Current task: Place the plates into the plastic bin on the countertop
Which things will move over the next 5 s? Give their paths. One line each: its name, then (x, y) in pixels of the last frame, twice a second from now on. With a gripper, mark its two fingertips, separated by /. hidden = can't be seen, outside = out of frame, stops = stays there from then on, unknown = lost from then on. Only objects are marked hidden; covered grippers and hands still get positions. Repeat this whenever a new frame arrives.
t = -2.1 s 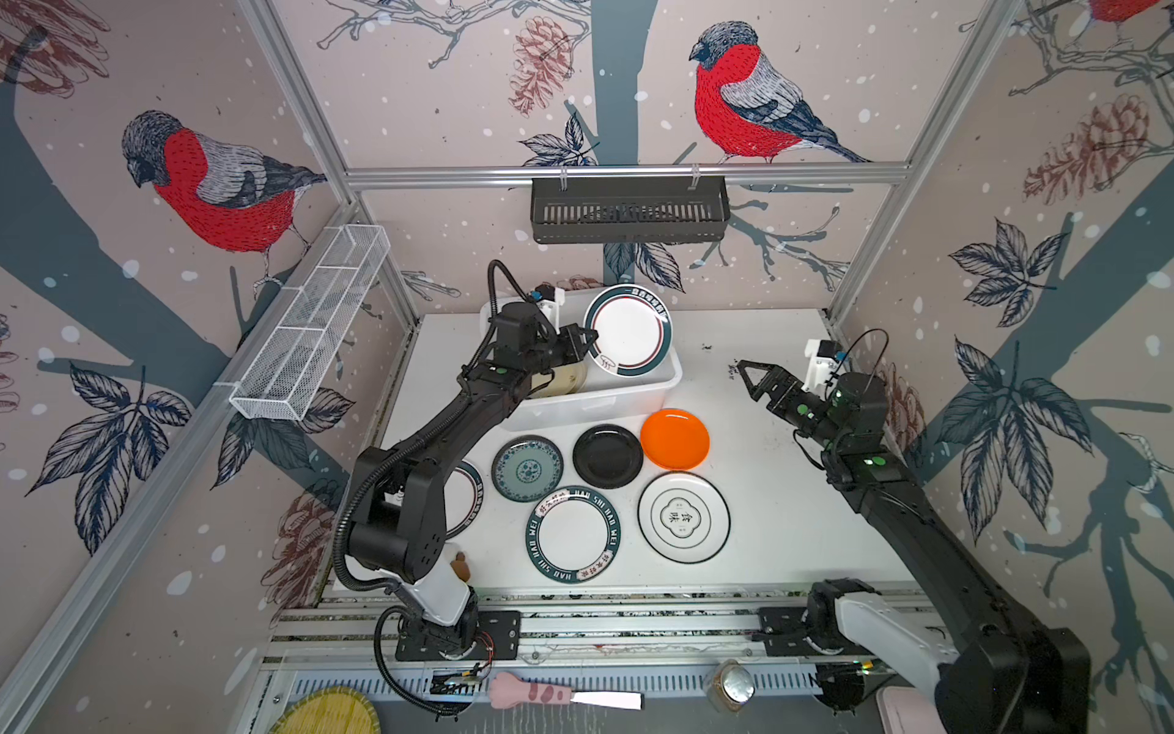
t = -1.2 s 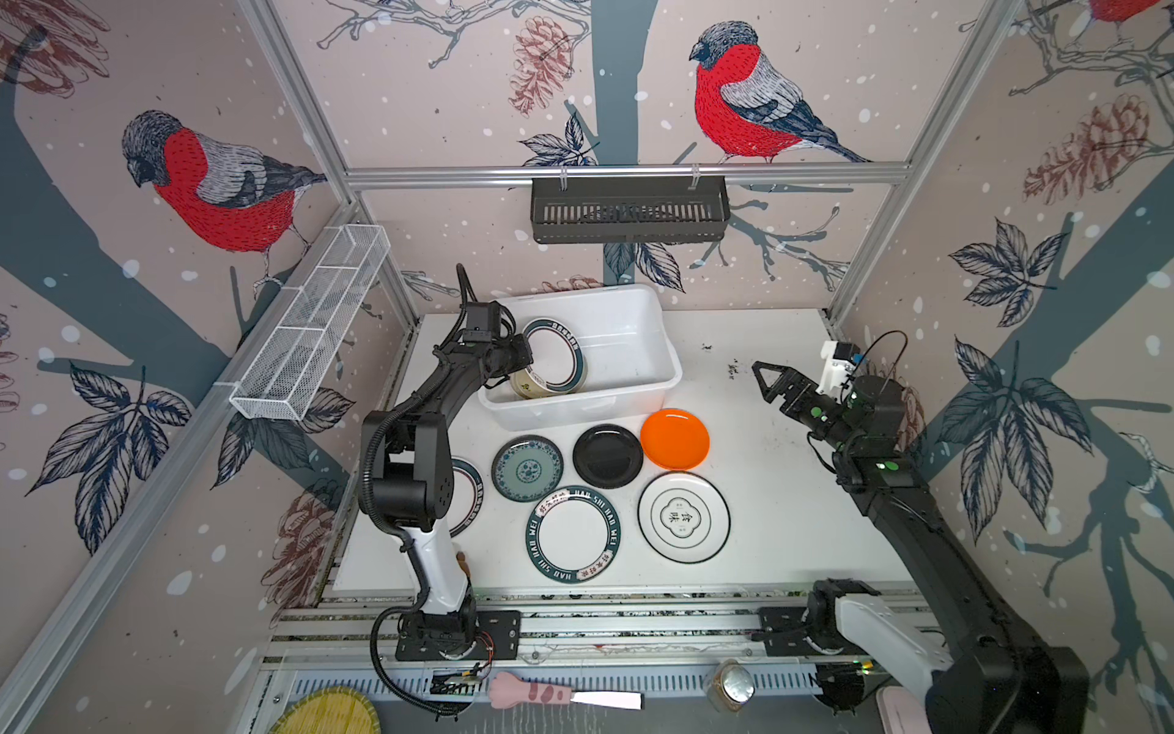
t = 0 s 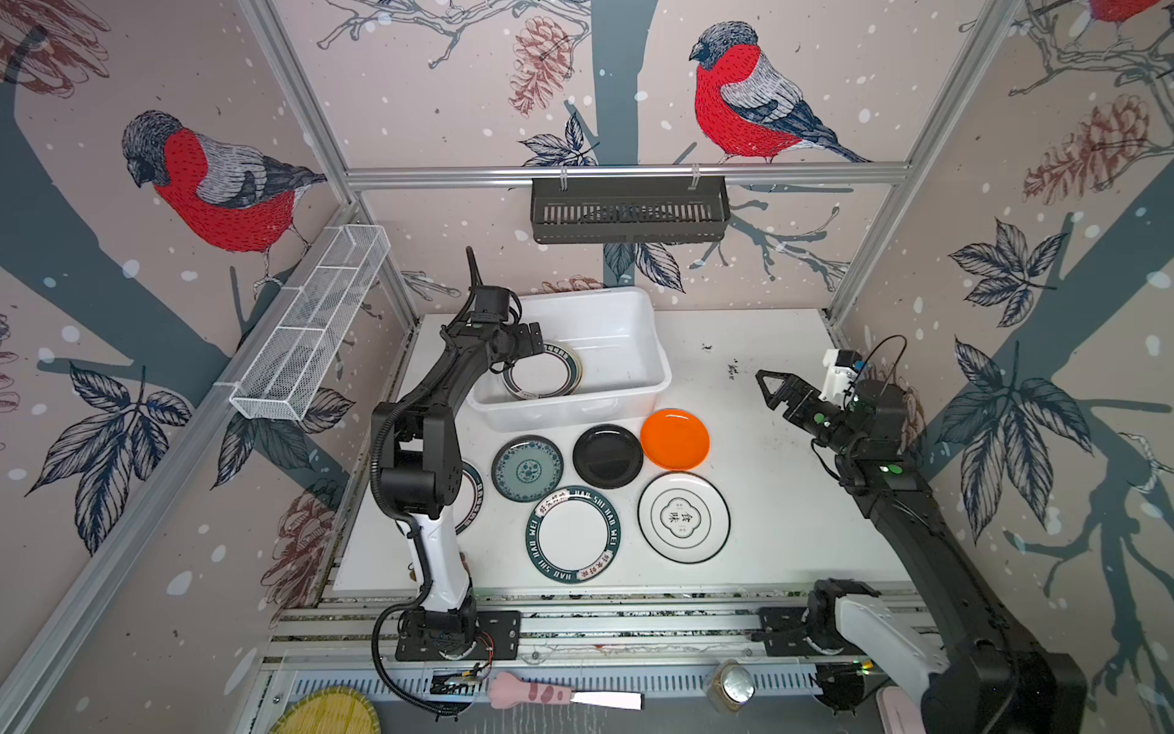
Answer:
orange plate: (675, 439) (675, 439) (675, 439) (675, 439) (675, 439) (675, 439) (674, 439) (683, 433) (704, 418) (727, 399) (721, 405)
robot's left gripper: (501, 350)/(539, 341) (496, 326)/(538, 318) (496, 350)/(539, 342) (494, 376)/(536, 366) (512, 387)/(549, 376) (519, 388)/(555, 378) (522, 394)/(558, 385) (522, 395)/(557, 387) (529, 399)/(564, 391) (598, 396)/(633, 396) (659, 395)/(686, 398)
robot's right gripper: (759, 373)/(786, 391) (747, 381)/(773, 399) (731, 406)/(759, 425) (722, 423)/(751, 439) (713, 436)/(728, 447) (706, 439)/(716, 448) (702, 439)/(706, 442) (713, 437)/(714, 438) (747, 423)/(748, 424) (768, 405)/(769, 405) (762, 406)/(763, 407)

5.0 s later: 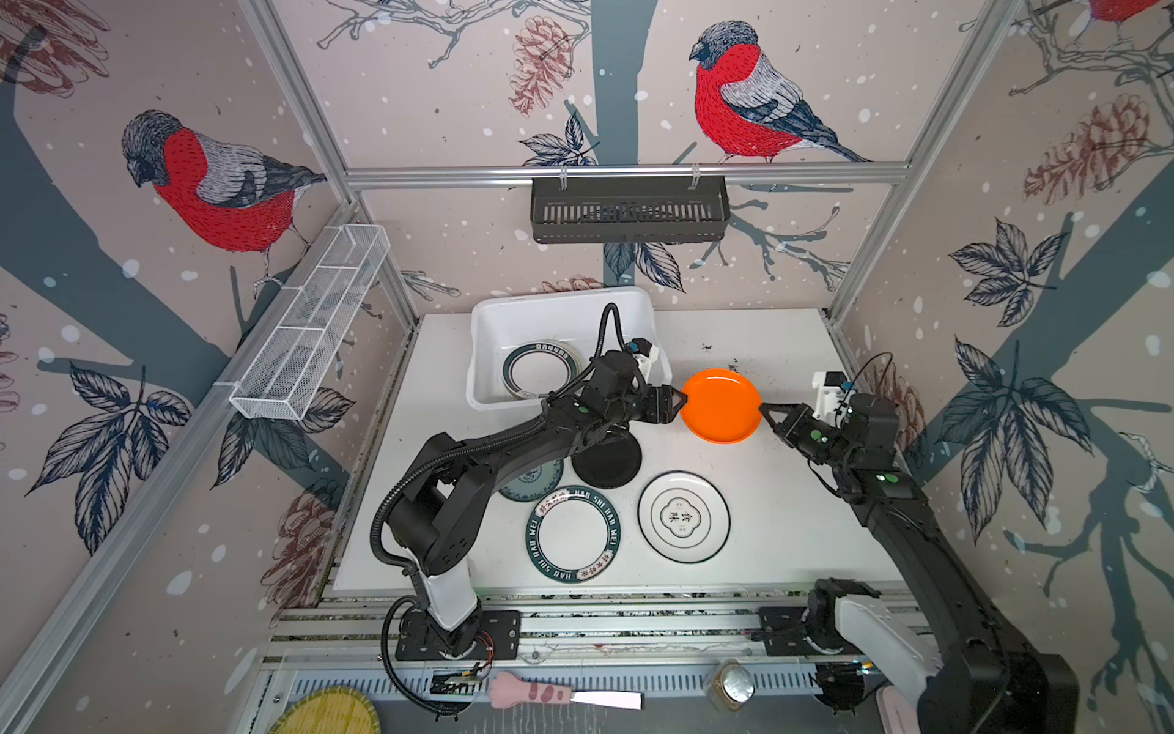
orange plate: (721, 406) (712, 407) (701, 421) (703, 371) (690, 364) (685, 361) (688, 359) (687, 364) stops
robot's left gripper: (661, 396)/(686, 399) (678, 397)/(690, 398) (686, 396)/(691, 396) (682, 391)/(696, 392) (645, 366)/(682, 375) (605, 367)/(644, 374) (594, 372)/(634, 379) stops
robot's right gripper: (761, 407)/(762, 408) (751, 406)/(751, 407) (741, 396)/(743, 398) (753, 394)/(773, 413) (736, 379)/(756, 399) (715, 349)/(738, 367) (694, 341)/(721, 357) (689, 339)/(713, 352) (690, 348)/(709, 358) (700, 364)/(709, 369) (703, 376)/(706, 378)

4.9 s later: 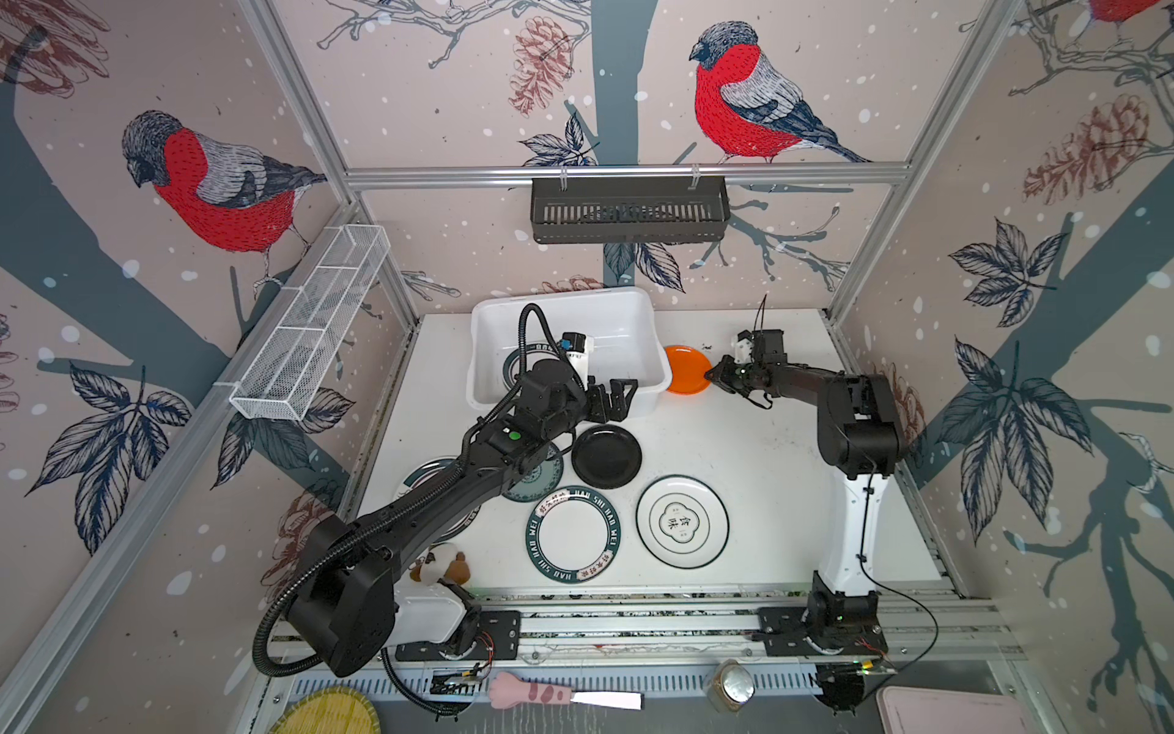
orange plate: (682, 369) (694, 369) (719, 353) (721, 351) (713, 356) (705, 362) (676, 353) (579, 335) (540, 353) (536, 362) (541, 367)
robot's left gripper: (596, 378)/(635, 382) (597, 379)/(637, 384) (605, 375)/(644, 378) (640, 372)/(662, 374) (661, 368)/(677, 370) (674, 356)/(676, 356) (649, 349)/(652, 349) (554, 335)/(556, 334) (516, 355)/(518, 354) (514, 362)/(517, 361) (495, 358)/(531, 346)
robot's right gripper: (703, 375)/(707, 377) (711, 375)/(713, 376) (746, 357)/(748, 359) (738, 357)/(740, 358) (729, 363)/(731, 364) (729, 374)/(731, 375) (727, 360)/(752, 375) (752, 398)/(785, 415) (757, 411)/(792, 429) (742, 427)/(776, 443) (722, 462)/(754, 474)

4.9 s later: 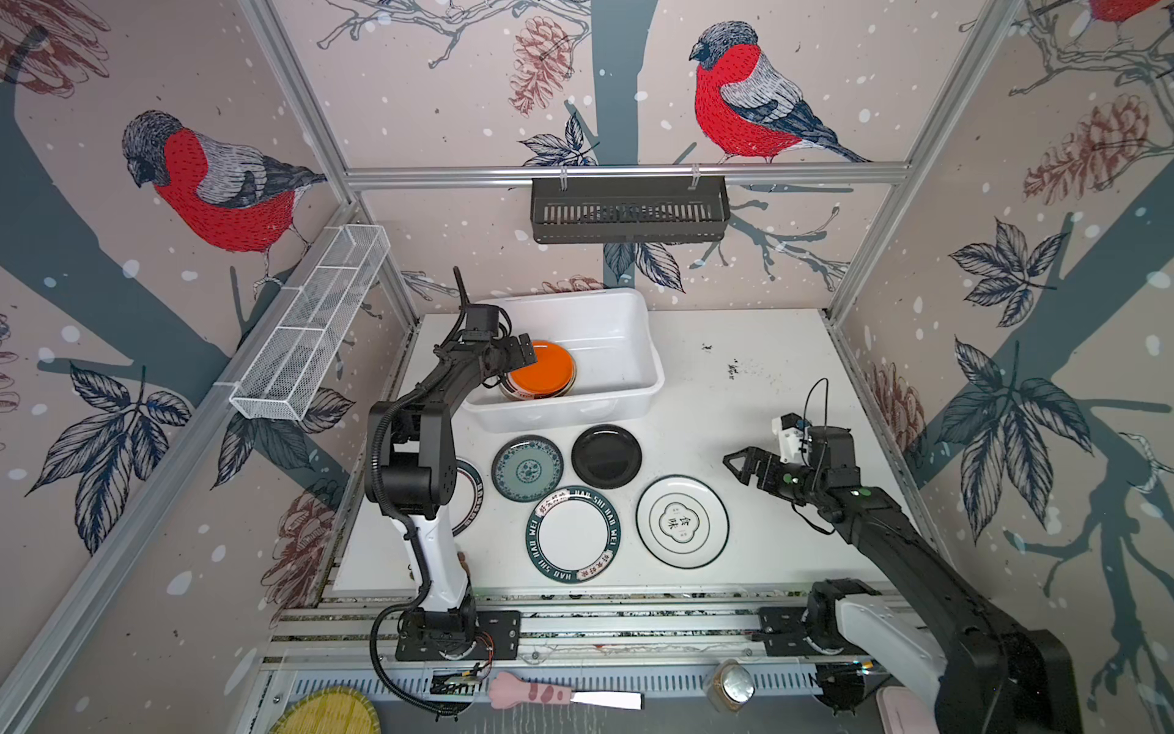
white plate with thin dark rim: (681, 521) (681, 521) (681, 521) (681, 521) (679, 521) (671, 519) (670, 508) (687, 461) (700, 409) (693, 386) (686, 377)
robot's left gripper: (494, 364)/(531, 351) (497, 341)/(536, 329) (493, 367)/(533, 355) (508, 383)/(546, 373) (511, 386)/(548, 376) (513, 383)/(550, 373) (516, 383)/(553, 373) (529, 390)/(565, 381) (574, 382)/(611, 379) (633, 378)/(660, 378) (659, 375)/(665, 375)
robot's right gripper: (724, 460)/(756, 473) (715, 475)/(749, 486) (709, 482)/(744, 494) (707, 497)/(736, 505) (709, 510)/(721, 513) (709, 516)/(714, 517) (707, 506)/(709, 507) (726, 458)/(728, 459) (746, 416)/(747, 417) (733, 387)/(735, 389) (728, 384)/(729, 385)

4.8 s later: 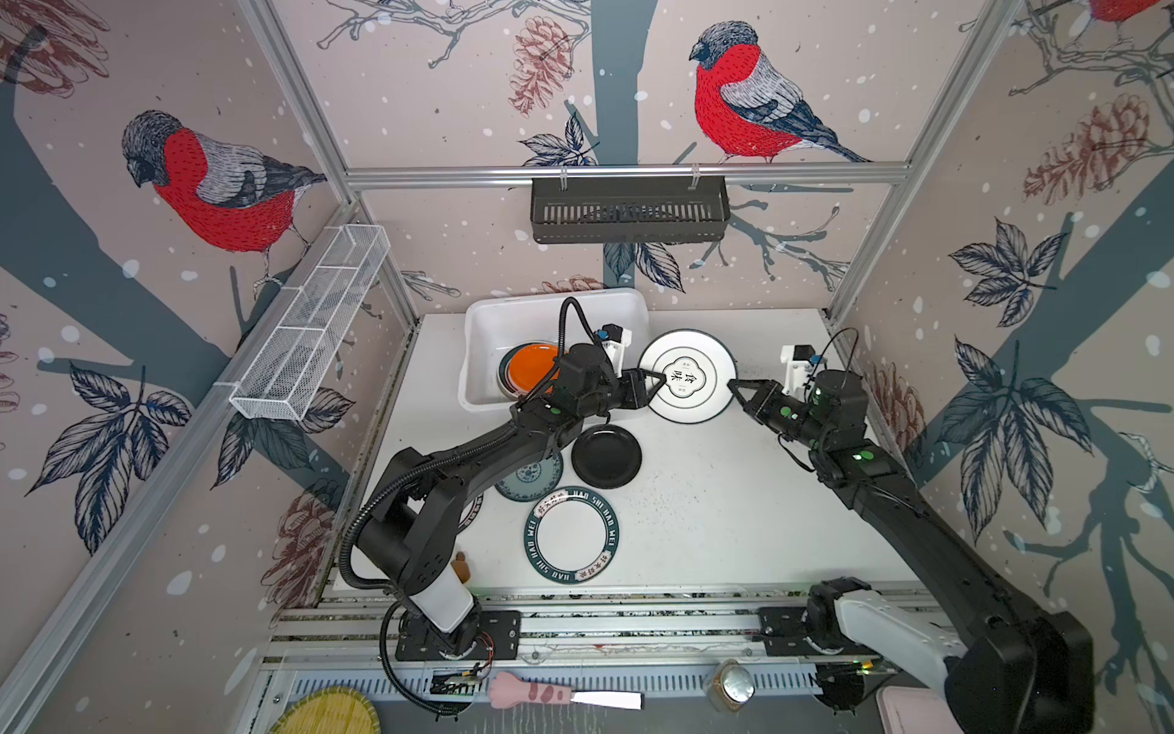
white plate with thin dark rim: (686, 376) (685, 377) (681, 378) (650, 366) (594, 356) (543, 355) (537, 356) (532, 352) (529, 357) stops
robot's left gripper: (652, 378)/(666, 378) (664, 366)/(666, 366) (656, 369)/(658, 369) (627, 357)/(630, 357) (561, 345)/(564, 345) (522, 352)/(525, 351) (518, 354)/(521, 353) (514, 347)/(516, 345) (503, 355)/(509, 352) (495, 355)/(526, 338) (495, 336)/(527, 320)
robot's right gripper: (729, 383)/(731, 384) (720, 386)/(727, 392) (708, 370)/(733, 386) (713, 368)/(741, 384) (717, 375)/(745, 390) (727, 382)/(757, 399) (733, 382)/(763, 401) (732, 382)/(763, 401) (731, 383)/(762, 401) (727, 385)/(756, 404) (712, 400)/(740, 418)

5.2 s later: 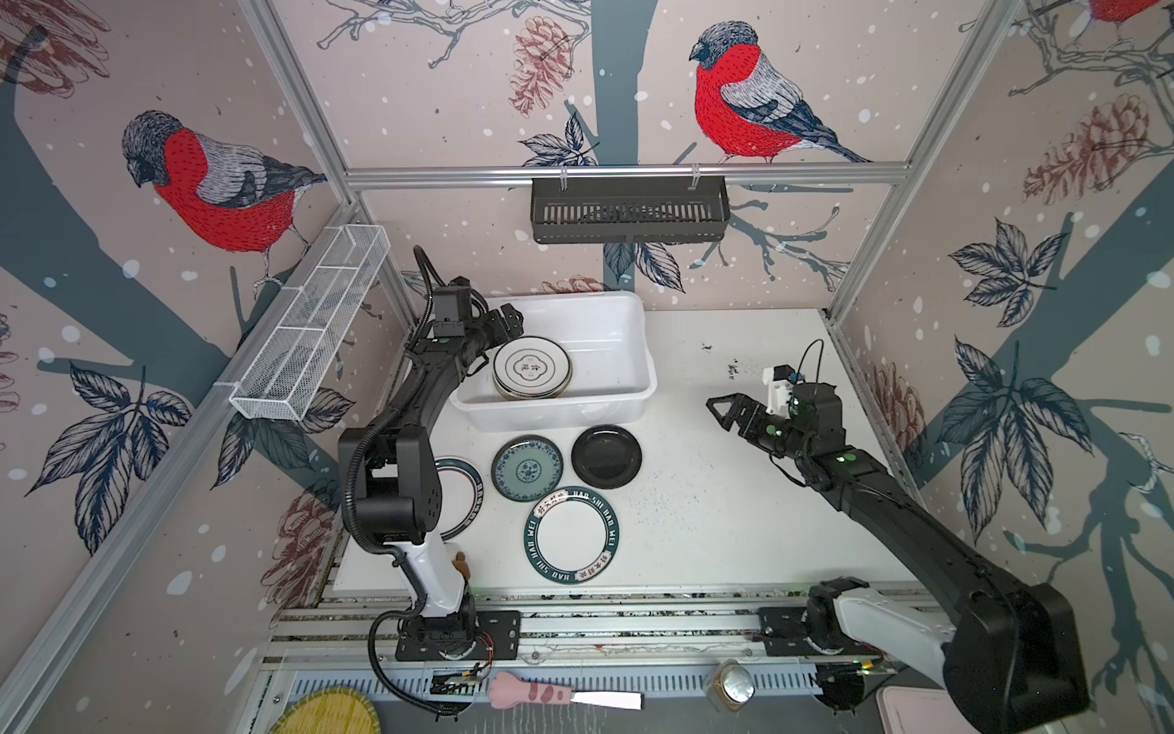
plate with wide green lettered rim: (570, 534) (570, 534) (570, 534) (570, 534) (570, 534) (570, 534) (575, 529) (604, 504) (633, 479) (684, 430) (712, 381)
robot's left gripper: (488, 331)/(522, 316) (484, 345)/(524, 332) (483, 380)/(523, 368) (488, 385)/(527, 374) (494, 385)/(532, 375) (499, 386)/(535, 376) (498, 388)/(534, 377) (497, 386)/(534, 376) (504, 388)/(539, 377) (528, 378)/(564, 371) (575, 376)/(606, 374)
robot's right gripper: (708, 402)/(736, 419) (675, 435)/(703, 445) (639, 479)/(664, 482) (623, 505)/(644, 505) (615, 513)/(625, 512) (610, 517)/(618, 517) (607, 517)/(610, 517) (618, 513)/(621, 512) (668, 470)/(671, 470) (726, 439)/(728, 440) (758, 387)/(760, 389)

